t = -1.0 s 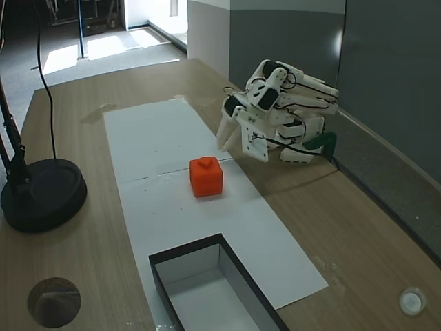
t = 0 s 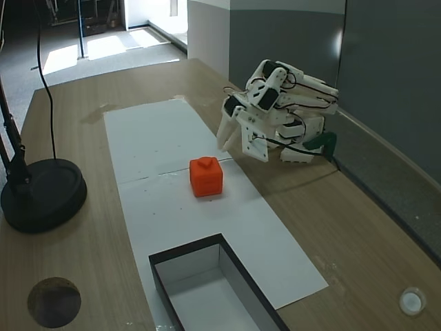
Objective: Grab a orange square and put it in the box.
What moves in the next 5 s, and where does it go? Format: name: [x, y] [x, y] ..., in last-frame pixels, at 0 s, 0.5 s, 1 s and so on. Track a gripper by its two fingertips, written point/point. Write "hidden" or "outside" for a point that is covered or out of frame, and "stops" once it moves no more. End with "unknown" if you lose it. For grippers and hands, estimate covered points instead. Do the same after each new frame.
orange cube: [206, 177] [206, 177] [206, 177] [206, 177] [206, 177] [206, 177] [202, 172] [182, 147] [189, 143] [214, 221] [220, 242]
white robot gripper: [220, 148]/[224, 151] [220, 148]/[224, 151] [185, 77]/[201, 104] [191, 107]/[221, 121] [191, 149]/[225, 146] [186, 167]/[221, 161] [185, 170]/[215, 162] [168, 139]/[198, 137] [180, 128]/[207, 130] [205, 212]/[225, 204] [212, 237]/[228, 225]

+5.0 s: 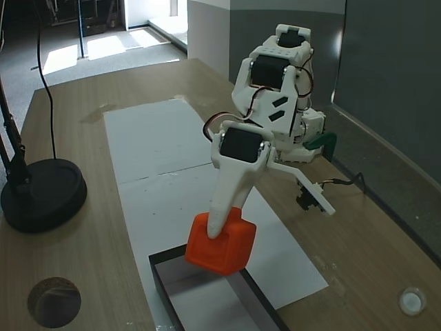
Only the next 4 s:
orange cube: [220, 242] [206, 285] [198, 299] stops
white robot gripper: [212, 237]/[228, 225] [205, 232]/[220, 234] [174, 169]/[181, 169] [189, 27]/[191, 32] [243, 14]/[244, 20] [242, 37]/[241, 42] [216, 58]/[216, 63] [219, 109]/[221, 113] [220, 150]/[225, 153]

